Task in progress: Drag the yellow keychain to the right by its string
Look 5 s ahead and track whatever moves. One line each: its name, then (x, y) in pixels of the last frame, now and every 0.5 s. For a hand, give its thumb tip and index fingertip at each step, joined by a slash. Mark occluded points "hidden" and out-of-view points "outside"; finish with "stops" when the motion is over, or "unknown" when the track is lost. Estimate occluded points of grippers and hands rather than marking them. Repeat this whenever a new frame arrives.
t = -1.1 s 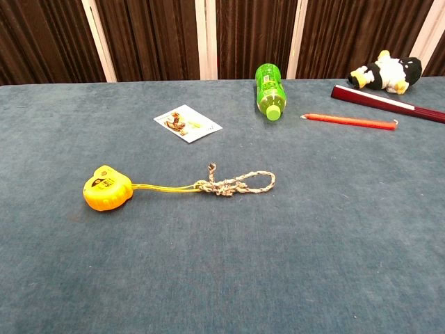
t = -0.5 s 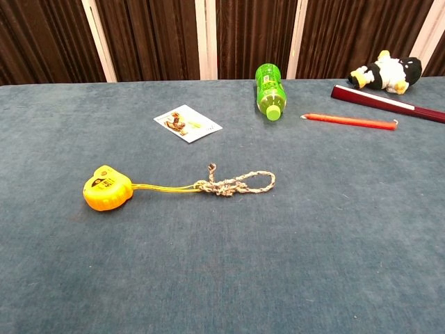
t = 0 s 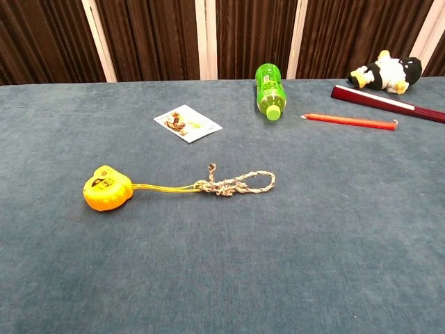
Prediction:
yellow tape measure keychain: (108, 189) (108, 189) (108, 189) (108, 189) (108, 189) (108, 189) (108, 189) (108, 189) (108, 189) (135, 191) (169, 193)
knotted braided string loop: (234, 184) (234, 184) (234, 184) (234, 184) (234, 184) (234, 184) (234, 184) (232, 184) (235, 179) (263, 170) (292, 161)
silver and black robot hand: outside outside (329, 154)/(323, 131) (285, 171)/(283, 154) (277, 181)/(275, 169) (273, 183)/(271, 178) (270, 182)/(268, 180) (267, 181)/(268, 178) (273, 174)/(275, 173) (303, 163)/(306, 161) (330, 150)/(332, 149)

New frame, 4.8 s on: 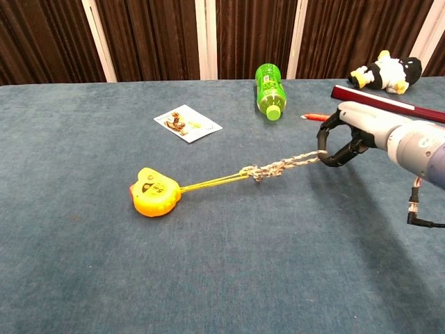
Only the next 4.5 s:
yellow tape measure keychain: (155, 193) (189, 193) (227, 191) (268, 188) (306, 186) (337, 183) (366, 176) (383, 172) stops
knotted braided string loop: (282, 166) (307, 155) (337, 144) (369, 130) (401, 121) (424, 115) (435, 113) (440, 120) (440, 143) (439, 149)
silver and black robot hand: (321, 156)/(323, 154) (345, 142)/(347, 141) (373, 126)/(375, 124) (401, 110)/(404, 107) (432, 99)/(435, 96) outside outside outside outside outside

